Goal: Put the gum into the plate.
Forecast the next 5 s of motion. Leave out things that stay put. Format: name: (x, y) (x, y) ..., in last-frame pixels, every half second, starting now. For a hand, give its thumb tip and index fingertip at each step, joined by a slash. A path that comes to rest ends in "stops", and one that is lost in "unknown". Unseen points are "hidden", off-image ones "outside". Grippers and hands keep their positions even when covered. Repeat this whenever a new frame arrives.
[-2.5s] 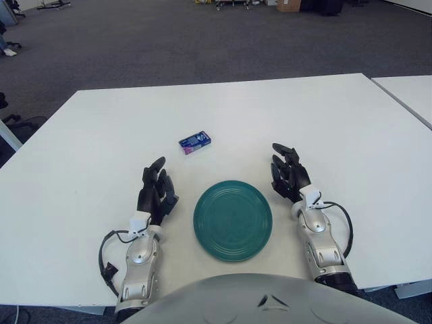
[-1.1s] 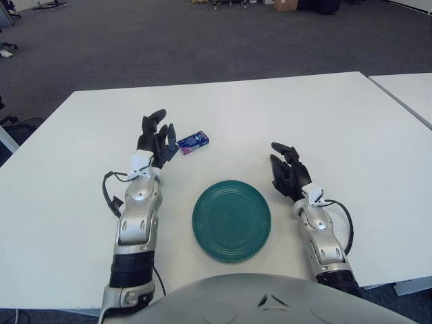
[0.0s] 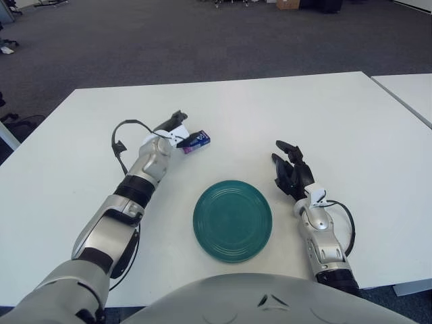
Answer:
blue gum pack: (194, 142) (194, 142) (194, 142) (194, 142) (195, 143) (194, 136) (201, 115) (223, 141) (242, 194) (238, 237) (229, 238)
left robot hand: (200, 134)/(186, 116) (202, 143)/(192, 124) (205, 152)/(197, 132) (205, 151)/(197, 132) (199, 153)/(196, 134) (195, 146)/(200, 126) (199, 126)/(205, 106) (219, 154)/(233, 131) (229, 205)/(258, 185) (222, 244)/(257, 235) (214, 242)/(248, 237)

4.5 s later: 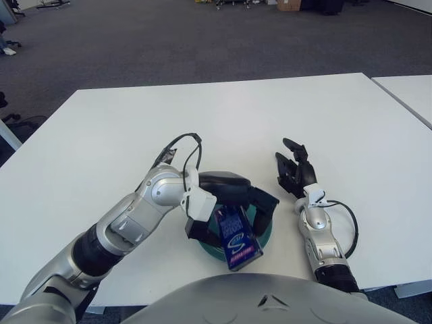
blue gum pack: (238, 237) (229, 238) (233, 232) (236, 225) (237, 216) (234, 213) stops
left robot hand: (222, 244)/(257, 235) (214, 242)/(248, 237) (218, 235)/(250, 229) (221, 228)/(253, 222) (225, 221)/(253, 205) (222, 224)/(255, 197) (227, 205)/(253, 167) (230, 175)/(242, 132) (207, 177)/(212, 143) (183, 179)/(182, 153) (166, 181)/(160, 162)
right robot hand: (279, 159)/(283, 139) (279, 161)/(283, 140) (279, 160)/(283, 140) (279, 159)/(283, 140) (279, 159)/(283, 140) (278, 159)/(282, 140) (279, 159)/(282, 140) (279, 160)/(282, 141) (278, 166)/(279, 145) (276, 171)/(275, 150) (276, 175)/(272, 154)

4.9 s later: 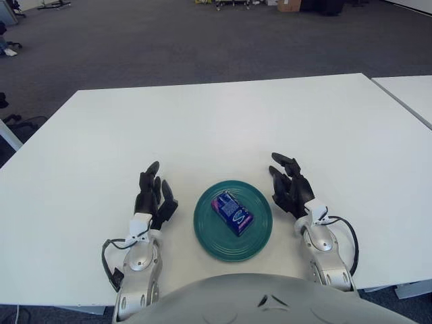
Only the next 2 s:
left robot hand: (165, 180)/(158, 162) (172, 183)/(169, 163) (179, 186)/(181, 164) stops

